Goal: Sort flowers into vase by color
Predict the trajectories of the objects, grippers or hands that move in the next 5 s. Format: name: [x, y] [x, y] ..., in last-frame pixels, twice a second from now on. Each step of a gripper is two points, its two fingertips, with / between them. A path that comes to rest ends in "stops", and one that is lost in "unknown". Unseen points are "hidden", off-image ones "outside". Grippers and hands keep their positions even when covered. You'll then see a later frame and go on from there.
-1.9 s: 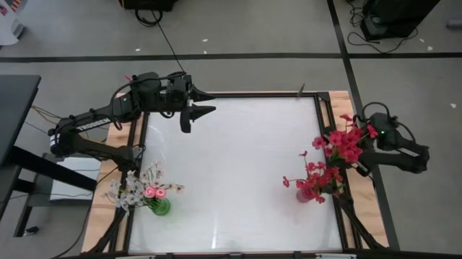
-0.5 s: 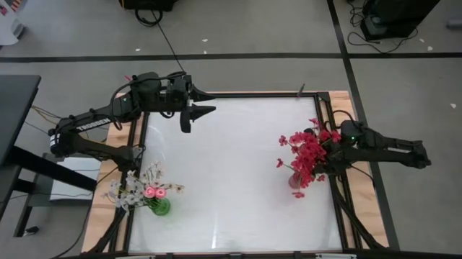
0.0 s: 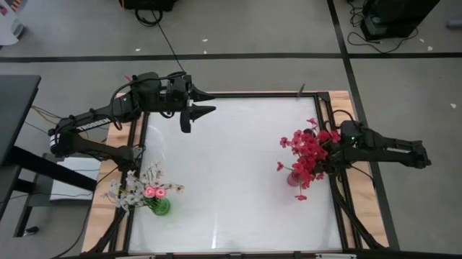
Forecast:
red flower sprig: [310, 150] [315, 152] [318, 152] [318, 152] [317, 151] [312, 149] [307, 147] [308, 146] [308, 146] [311, 147] [319, 158]
red flower sprig: [302, 170] [304, 171] [304, 170] [303, 168] [303, 168] [302, 167] [301, 166] [300, 166] [300, 166] [300, 166] [309, 180]
robot's right gripper: [299, 164]/[297, 161] [308, 165]/[301, 156] [310, 166]/[303, 155] [316, 162]/[310, 151] [325, 143]/[325, 132] [322, 111]/[329, 107] [294, 111]/[300, 111] [290, 117]/[295, 118] [282, 144]/[286, 144] [284, 168]/[287, 167] [287, 184]/[290, 181]

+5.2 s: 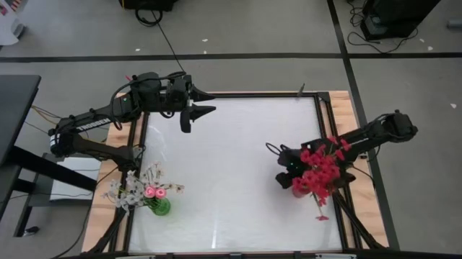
robot's left gripper: [215, 97]/[216, 108] [215, 97]/[216, 108] [216, 91]/[216, 102] [213, 87]/[214, 95] [202, 90]/[202, 90] [204, 115]/[204, 116] [196, 123]/[196, 123] [197, 129]/[197, 129] [198, 138]/[198, 138] stops
robot's right gripper: [283, 189]/[286, 187] [258, 171]/[259, 169] [251, 132]/[251, 132] [251, 107]/[251, 106] [279, 104]/[279, 104] [289, 115]/[289, 115] [309, 116]/[309, 116] [317, 114]/[317, 114] [322, 106]/[322, 106] [342, 90]/[342, 89] [327, 99]/[327, 99]

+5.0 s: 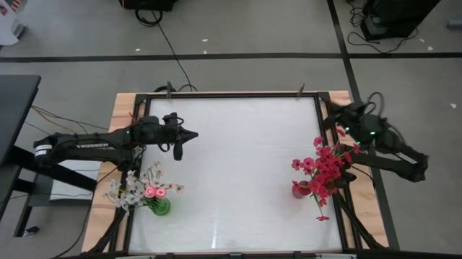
robot's left gripper: [198, 135]/[198, 135] [202, 137]/[202, 137] [195, 135]/[195, 135] [193, 132]/[193, 132] [196, 130]/[196, 130] [204, 134]/[204, 134] [191, 142]/[191, 142] [188, 145]/[188, 145] [183, 145]/[183, 145] stops
robot's right gripper: [327, 99]/[327, 99] [295, 122]/[296, 122] [283, 136]/[283, 136] [291, 141]/[291, 141] [290, 145]/[290, 145] [289, 148]/[289, 148] [290, 147]/[290, 147] [290, 145]/[290, 145] [291, 144]/[291, 144] [290, 147]/[290, 147] [287, 152]/[287, 152]

